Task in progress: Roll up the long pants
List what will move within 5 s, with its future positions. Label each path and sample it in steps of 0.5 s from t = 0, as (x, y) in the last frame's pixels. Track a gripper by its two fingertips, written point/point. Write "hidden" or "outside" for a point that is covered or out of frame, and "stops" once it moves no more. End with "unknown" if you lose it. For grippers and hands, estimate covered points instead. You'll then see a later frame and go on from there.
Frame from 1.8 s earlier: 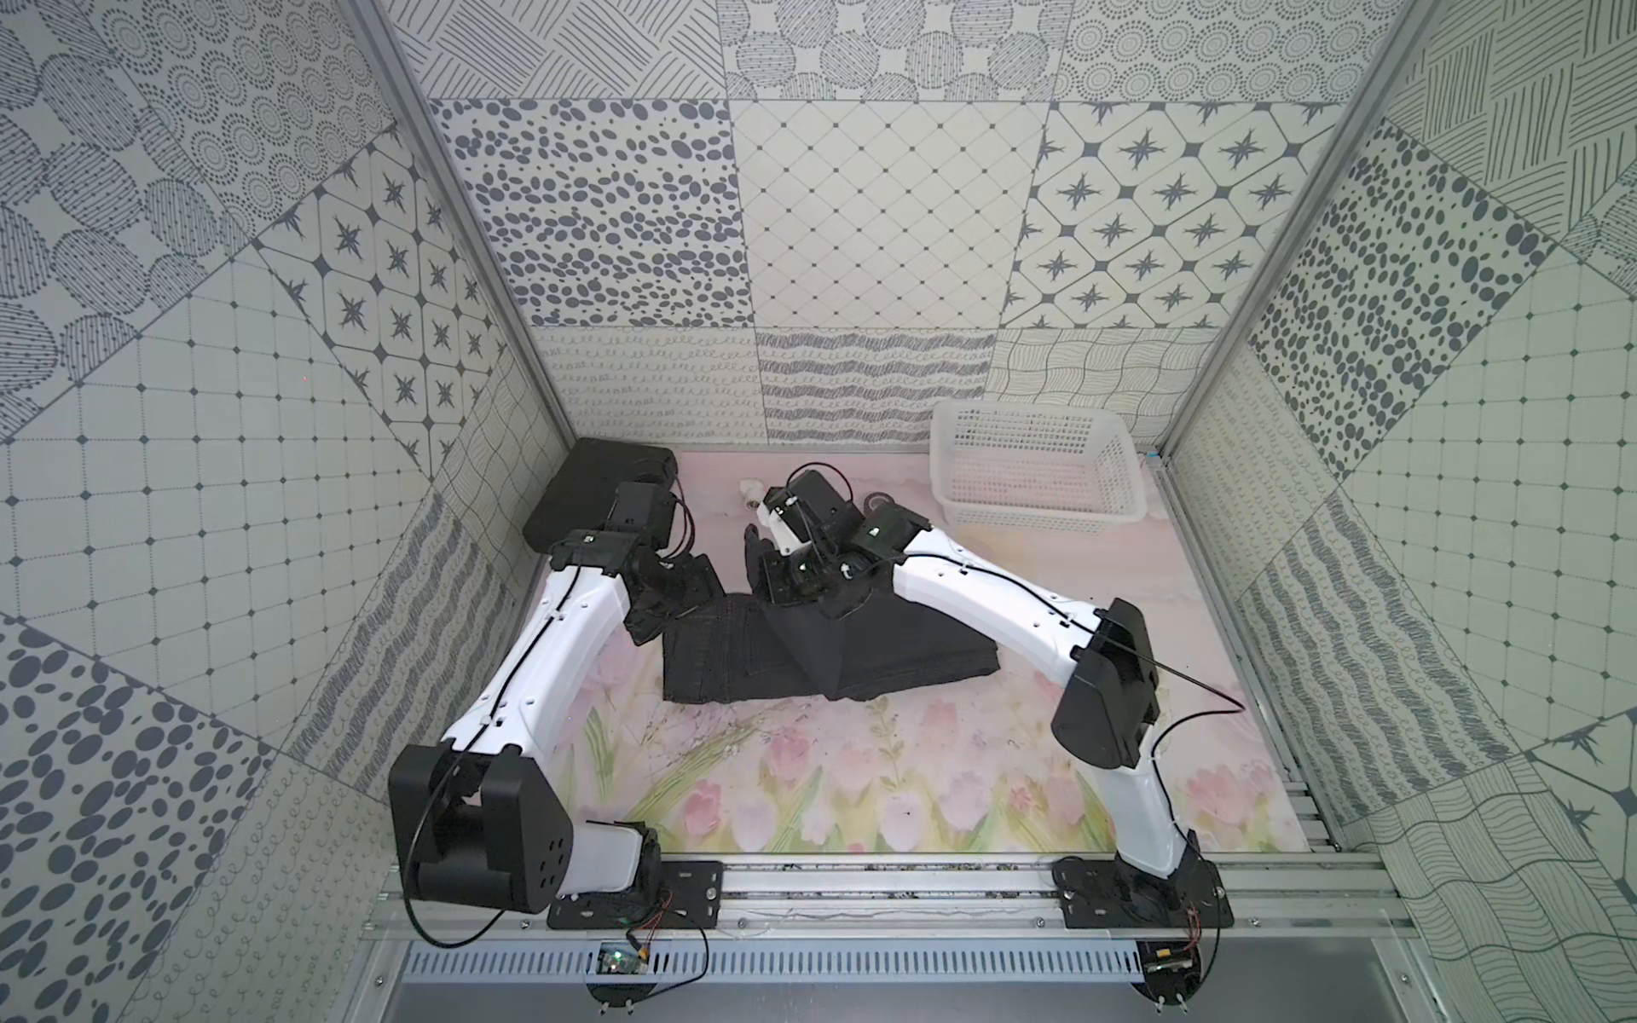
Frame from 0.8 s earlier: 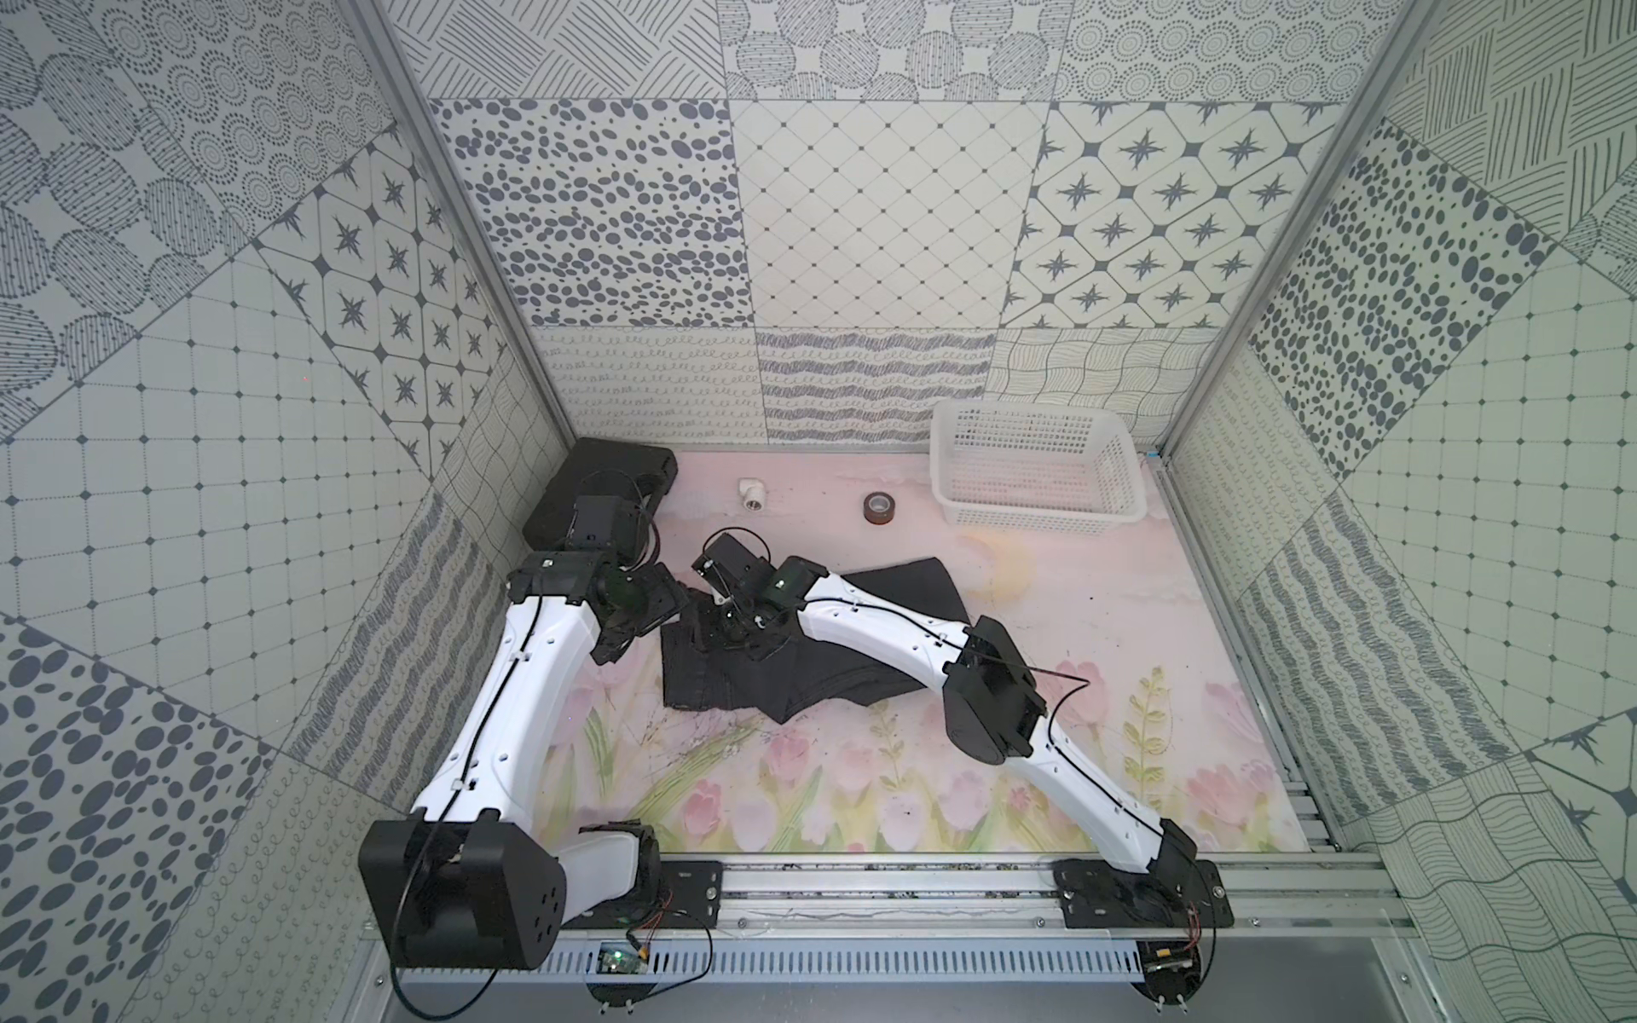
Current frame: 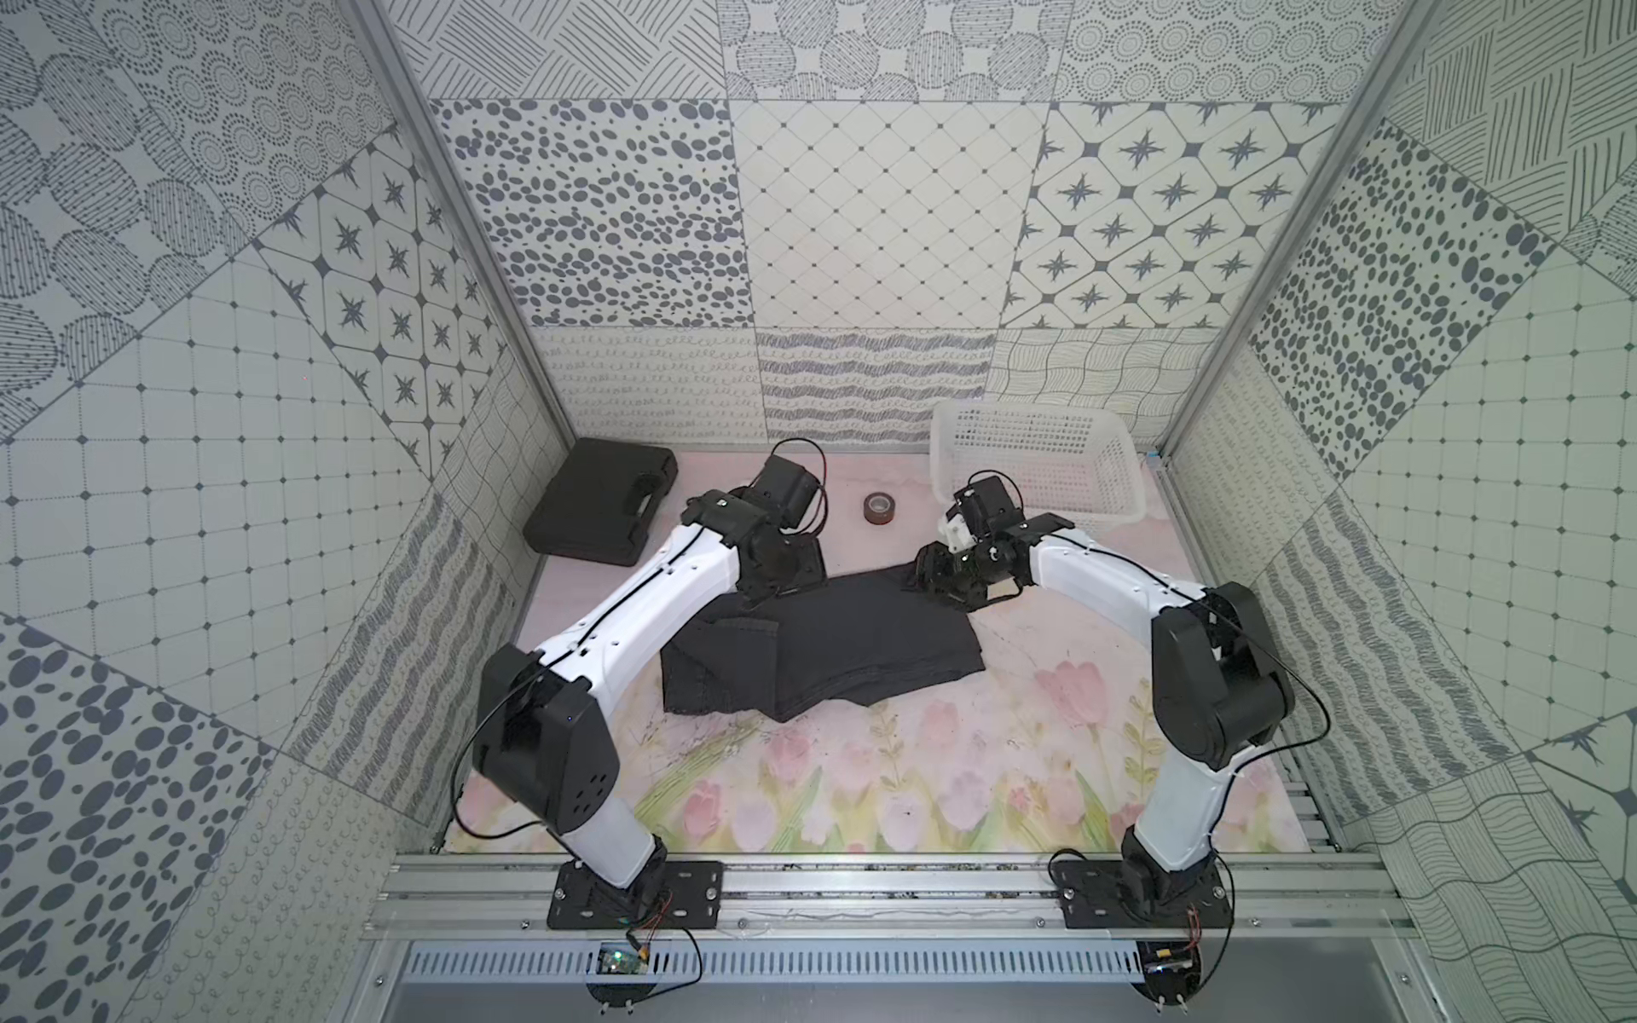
dark grey long pants: (818, 642) (813, 646) (808, 649) (810, 654) (838, 671) (826, 683) (826, 683) (826, 662) (826, 643) (825, 637) (825, 623)
robot's left gripper: (775, 589)/(816, 578) (770, 637)/(806, 631) (703, 657)/(744, 645) (732, 678)/(771, 660) (776, 611)/(815, 601) (783, 545)/(824, 535) (786, 600)/(812, 592) (777, 588)/(801, 583) (764, 553)/(806, 545) (721, 601)/(772, 589) (725, 626)/(766, 621)
robot's right gripper: (900, 586)/(925, 598) (905, 627)/(925, 634) (900, 616)/(921, 619) (906, 630)/(914, 629) (871, 761)/(877, 759) (832, 716)/(849, 708) (867, 631)/(875, 630) (830, 592)/(833, 592) (839, 572)/(862, 565) (886, 770)/(888, 715) (869, 733)/(869, 731)

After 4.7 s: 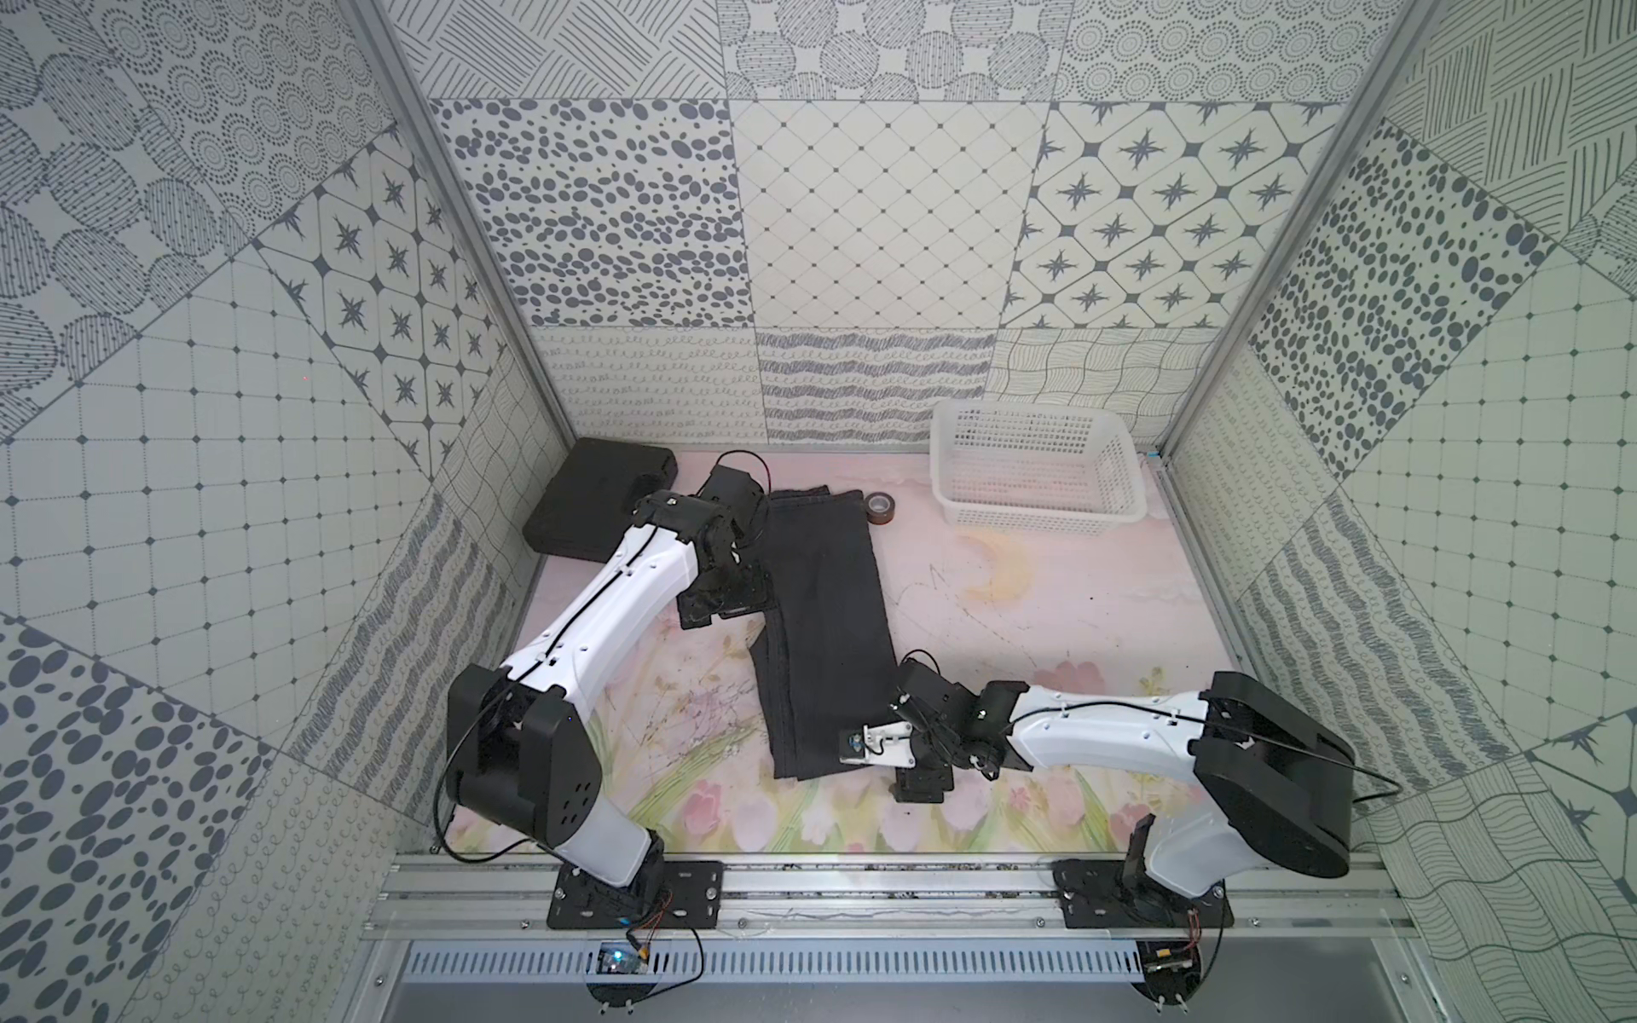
dark grey long pants: (824, 637) (826, 613) (827, 606) (829, 604) (829, 602) (826, 601) (828, 596) (829, 593) stops
robot's left gripper: (712, 620)/(764, 608) (770, 653)/(808, 667) (822, 737)/(841, 794) (846, 726)/(849, 735) (841, 701)/(841, 701) (835, 698)/(835, 698) (830, 686)/(838, 686) (847, 700)/(865, 722) (834, 695)/(845, 729) (836, 681)/(837, 682) (859, 661)/(860, 661)
robot's right gripper: (893, 787)/(889, 730) (880, 723)/(880, 723) (898, 714)/(898, 713) (900, 715)/(900, 712) (940, 598)/(953, 590) (899, 675)/(902, 673) (888, 642)/(892, 643) (882, 634)/(886, 635) (882, 634)/(886, 635) (885, 626)/(901, 629) (944, 627)/(967, 638)

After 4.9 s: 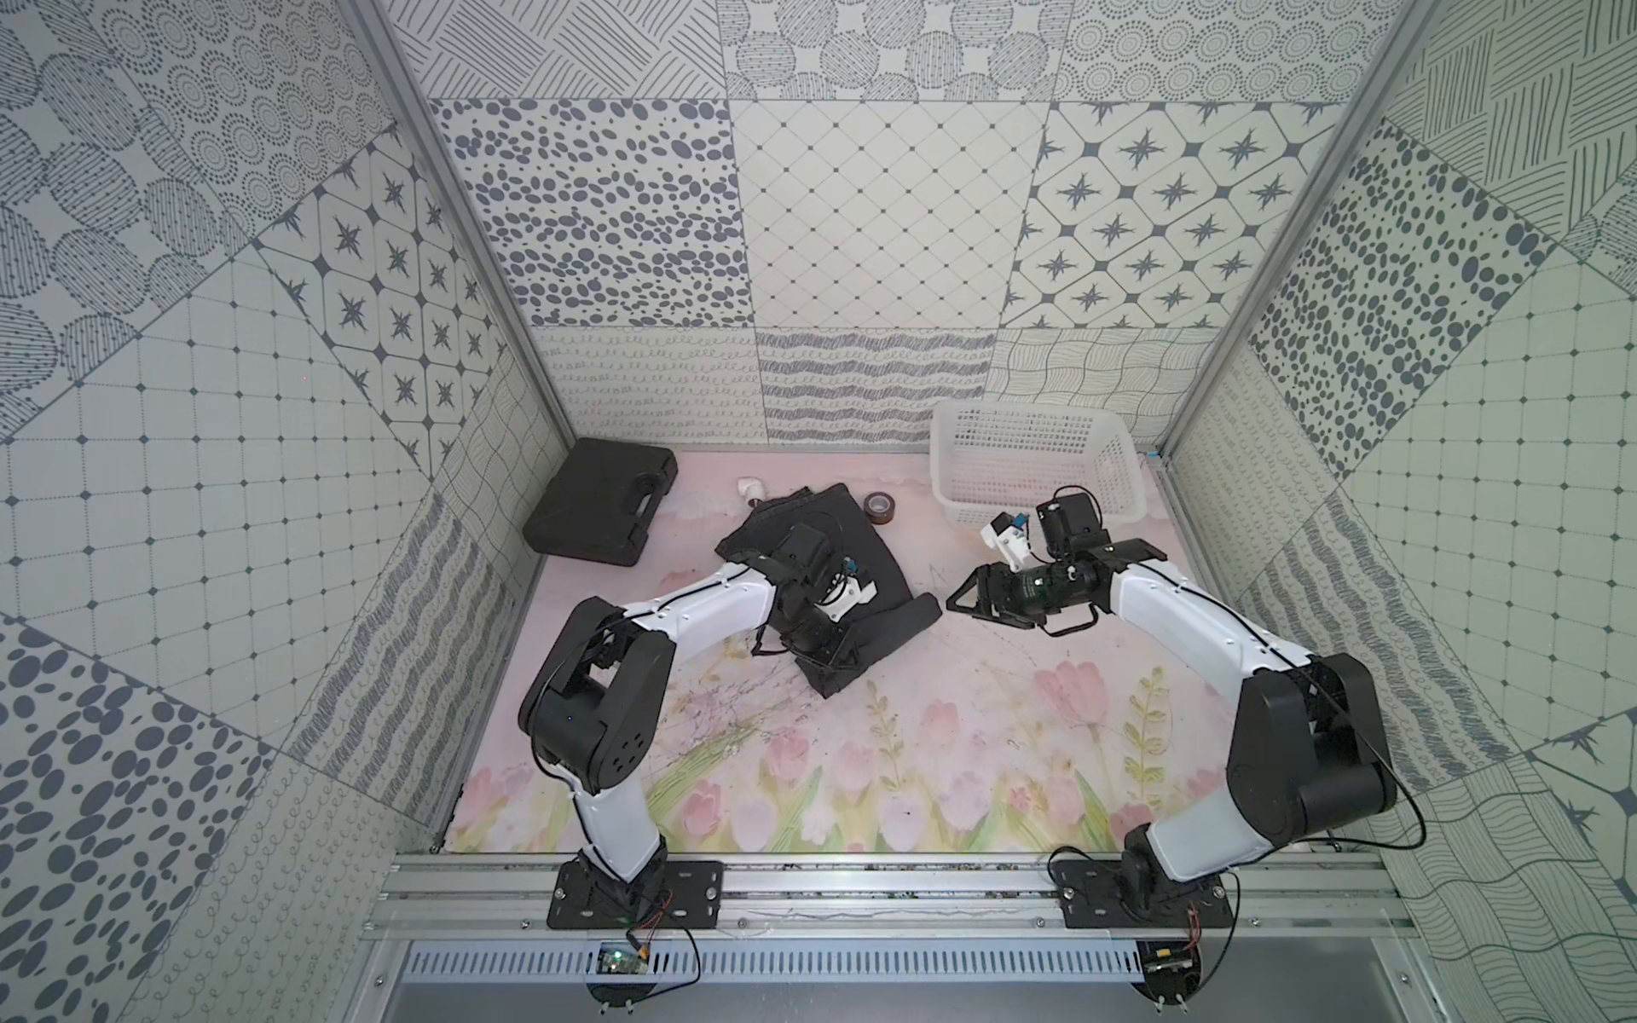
robot's left gripper: (857, 667)/(859, 667) (869, 647)/(870, 646) (837, 627)/(885, 631) (809, 644)/(845, 700) (846, 636)/(847, 638) (878, 633)/(880, 633) (905, 649)/(907, 648) (860, 642)/(892, 640) (860, 682)/(893, 725) (856, 628)/(885, 684) (857, 647)/(860, 650)
robot's right gripper: (948, 605)/(970, 614) (884, 603)/(906, 622) (868, 607)/(869, 607) (869, 613)/(873, 615) (868, 603)/(893, 619) (949, 567)/(979, 598) (905, 606)/(937, 641) (904, 621)/(906, 623) (902, 623)/(904, 625) (891, 620)/(894, 622) (870, 590)/(893, 608)

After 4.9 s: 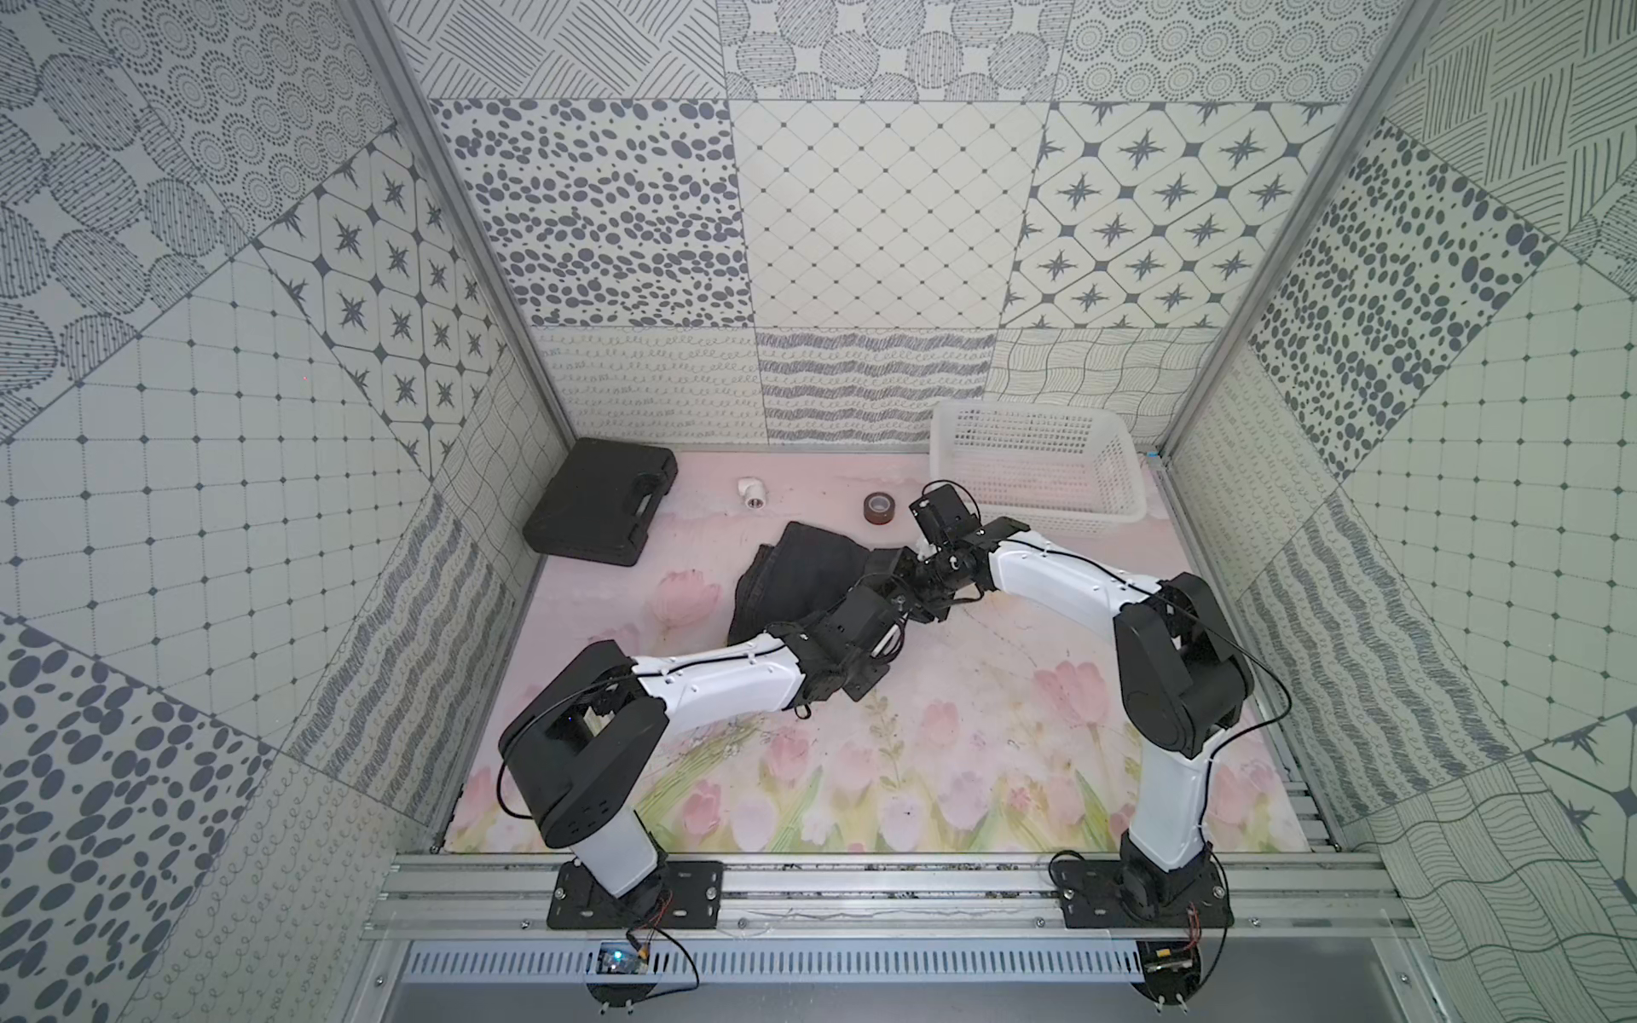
dark grey long pants: (816, 596) (807, 601) (797, 606) (788, 611) (775, 616) (762, 604) (773, 606) (792, 631) (803, 650) (833, 632) (839, 625)
robot's left gripper: (863, 647)/(865, 650) (836, 652)/(840, 653) (835, 644)/(841, 642) (796, 642)/(856, 641) (782, 657)/(843, 684) (799, 655)/(807, 659) (822, 655)/(827, 656) (875, 649)/(879, 648) (822, 671)/(863, 664) (801, 679)/(866, 699) (821, 648)/(878, 687)
robot's right gripper: (874, 598)/(889, 610) (868, 562)/(896, 588) (830, 581)/(835, 584) (835, 593)/(839, 595) (830, 604)/(834, 606) (806, 592)/(825, 603) (866, 539)/(903, 572) (846, 583)/(881, 605) (824, 624)/(828, 625) (879, 606)/(886, 609) (869, 615)/(876, 618)

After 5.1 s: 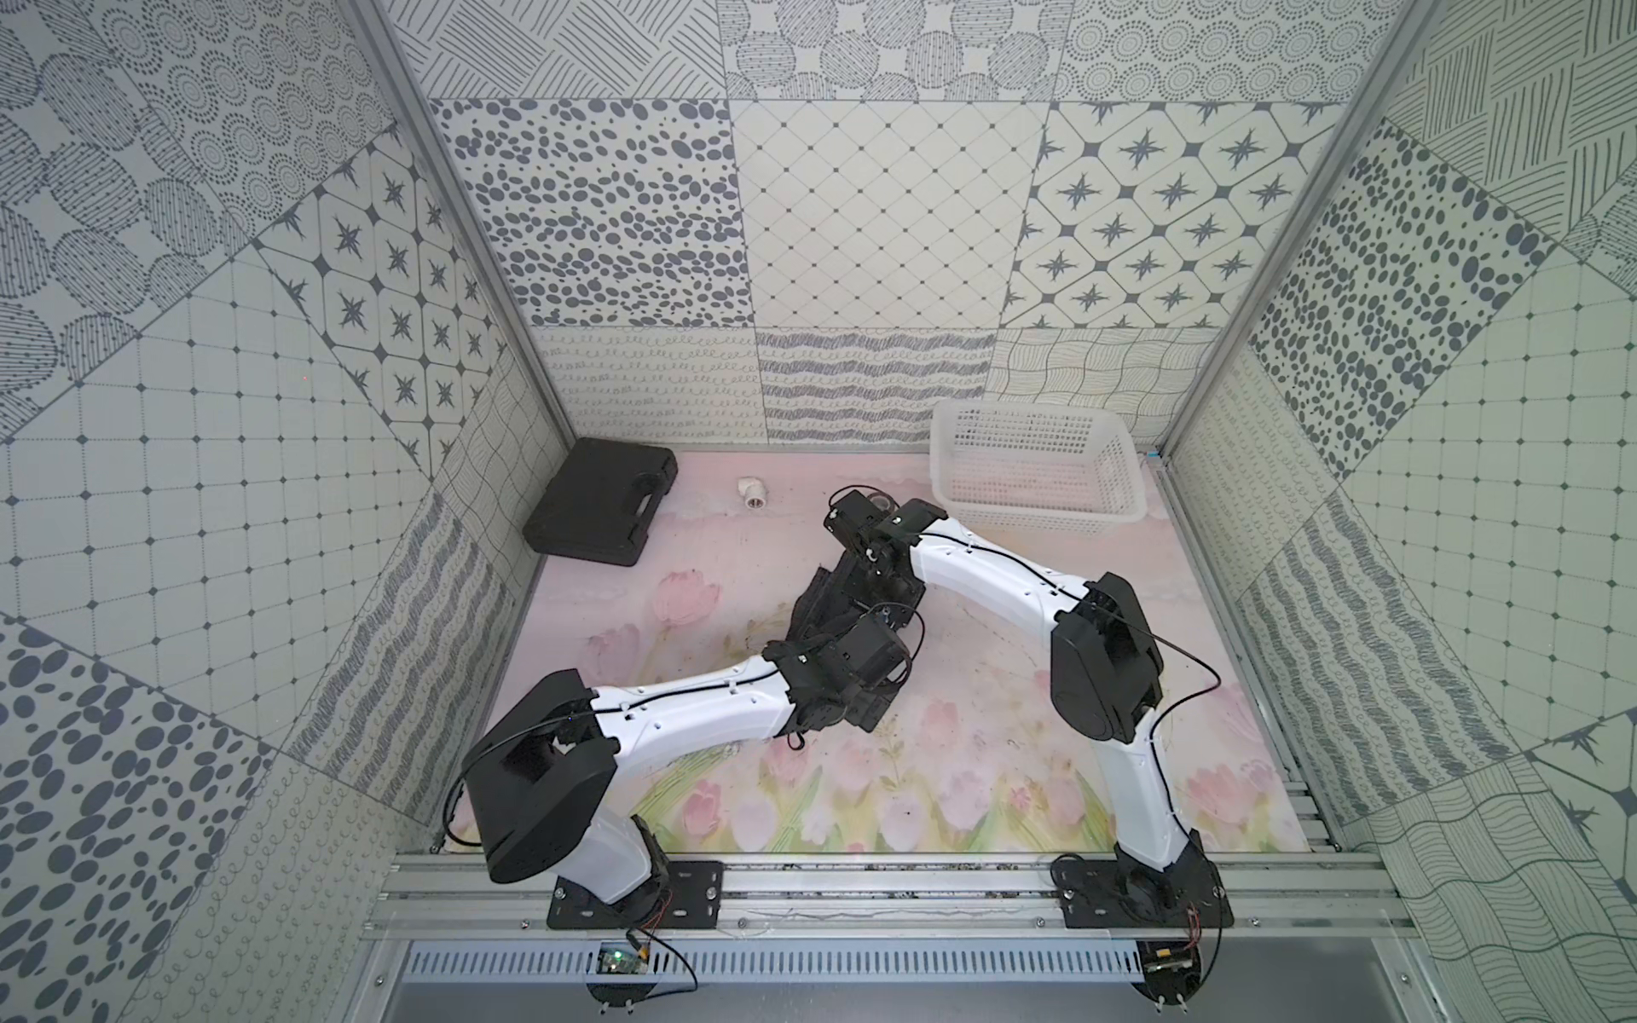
dark grey long pants: (839, 624) (841, 619) (842, 613) (837, 611) (820, 611) (828, 608) (928, 604) (941, 617) (952, 641) (952, 583) (963, 549)
white plastic basket: (1036, 465) (1036, 465) (1036, 465) (1036, 465) (1036, 465) (1036, 465) (1036, 465) (1040, 465) (1050, 465) (997, 520) (962, 609)
robot's left gripper: (822, 646)/(876, 686) (831, 659)/(832, 659) (819, 664)/(820, 664) (827, 662)/(828, 662) (833, 659)/(834, 659) (805, 630)/(841, 624) (873, 518)/(905, 509) (942, 501)/(970, 490) (953, 496)/(954, 496) (895, 554)/(897, 553) (838, 643)/(840, 642)
robot's right gripper: (868, 613)/(874, 617) (830, 586)/(867, 621) (871, 552)/(911, 588) (832, 584)/(872, 608) (799, 596)/(844, 606) (823, 596)/(833, 597) (958, 595)/(967, 601) (958, 610)/(968, 616) (964, 625)/(975, 631) (956, 554)/(965, 559) (965, 543)/(973, 549)

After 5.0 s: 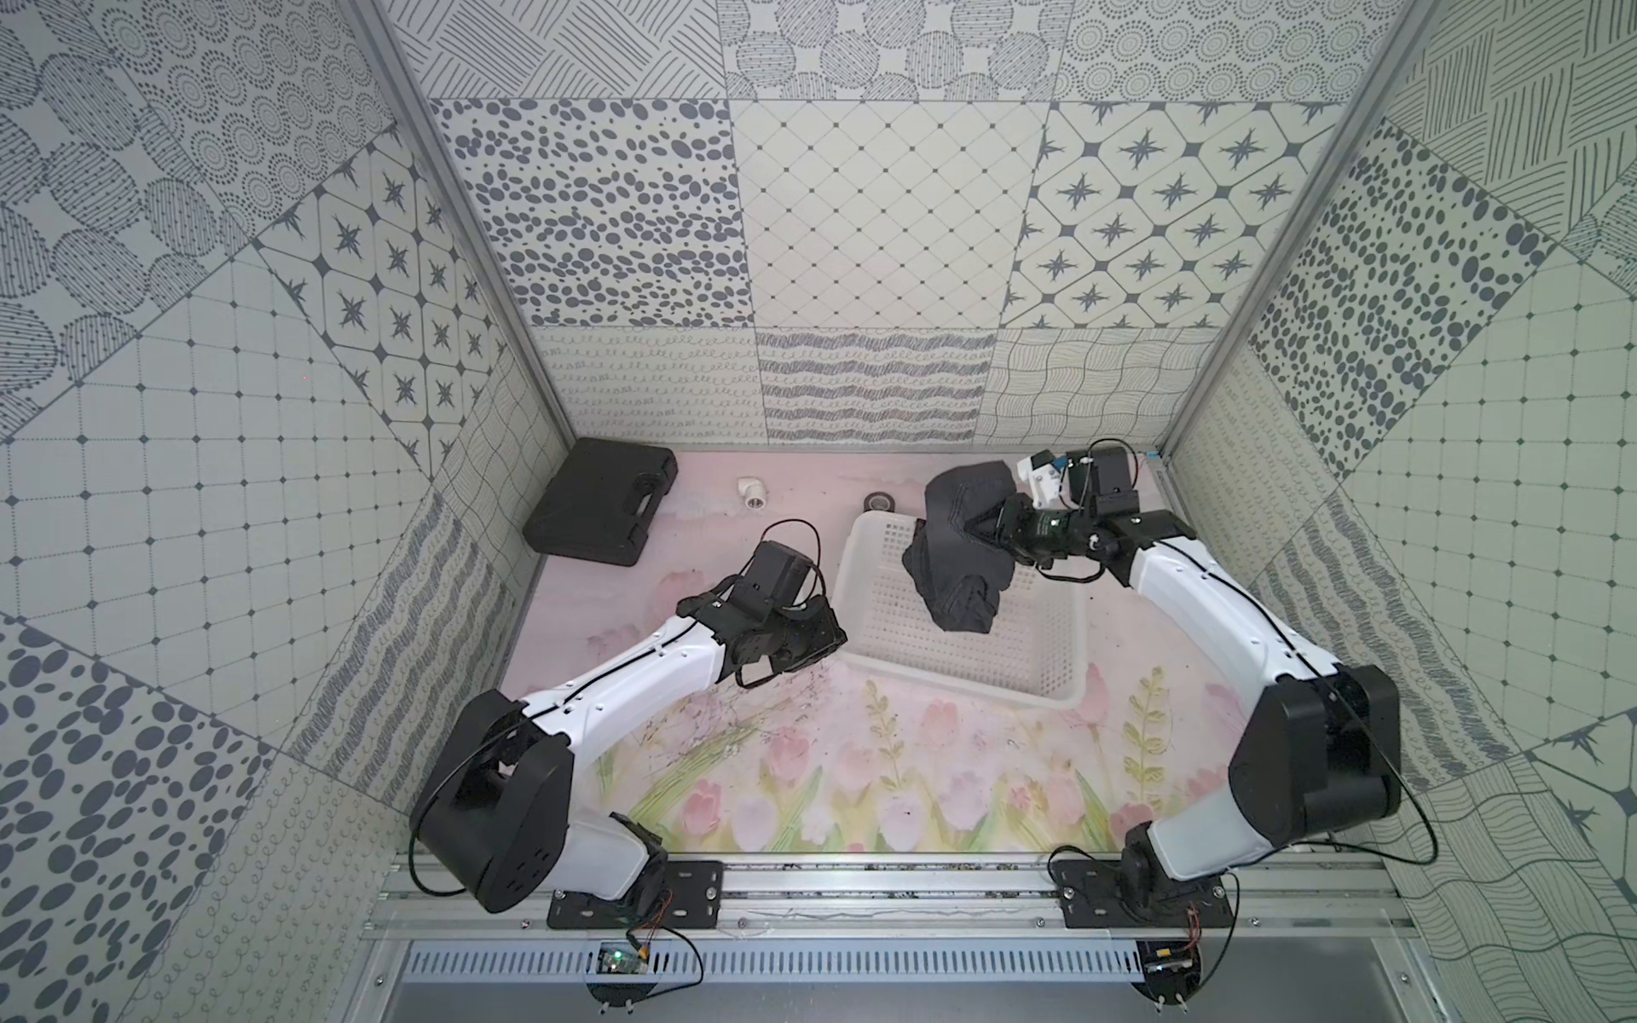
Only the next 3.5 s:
dark grey long pants: (962, 545) (980, 601) (1018, 608) (1059, 598) (1074, 593) (1074, 593) (1074, 593) (1061, 584)
white plastic basket: (962, 609) (970, 609) (992, 595) (1016, 578) (1023, 581) (1019, 581) (1018, 581) (1007, 571)
robot's left gripper: (839, 641)/(841, 640) (842, 648)/(844, 647) (879, 612)/(881, 611) (893, 595)/(896, 593) (852, 575)/(909, 553) (719, 548)/(781, 532) (675, 601)/(737, 593) (681, 626)/(739, 627)
robot's right gripper: (967, 528)/(975, 534) (981, 599)/(993, 602) (1027, 596)/(1040, 599) (1064, 595)/(1109, 608) (1075, 541)/(1139, 561) (1099, 569)/(1164, 584) (1088, 577)/(1149, 589) (1065, 552)/(1125, 556)

